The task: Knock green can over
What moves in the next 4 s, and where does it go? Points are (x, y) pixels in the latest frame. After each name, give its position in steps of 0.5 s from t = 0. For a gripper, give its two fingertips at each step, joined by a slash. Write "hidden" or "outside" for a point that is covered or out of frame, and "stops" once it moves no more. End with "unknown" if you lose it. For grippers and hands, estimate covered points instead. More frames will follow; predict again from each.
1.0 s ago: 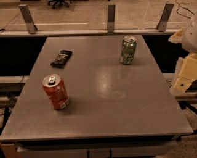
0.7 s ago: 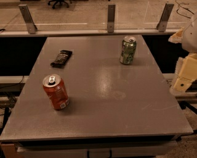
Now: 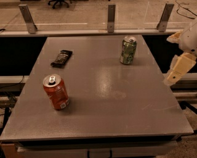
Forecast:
green can: (128, 51) (128, 51) (128, 51) (128, 51) (127, 51) (123, 54) (111, 62) (109, 72) (106, 73)
robot gripper: (167, 83)/(168, 39) (157, 75)/(162, 38) (146, 71)/(152, 38) (135, 70)/(141, 39) (127, 68)/(133, 38) (121, 65)/(125, 36) (113, 61)/(117, 34) (116, 61)/(121, 35) (122, 61)/(127, 35)

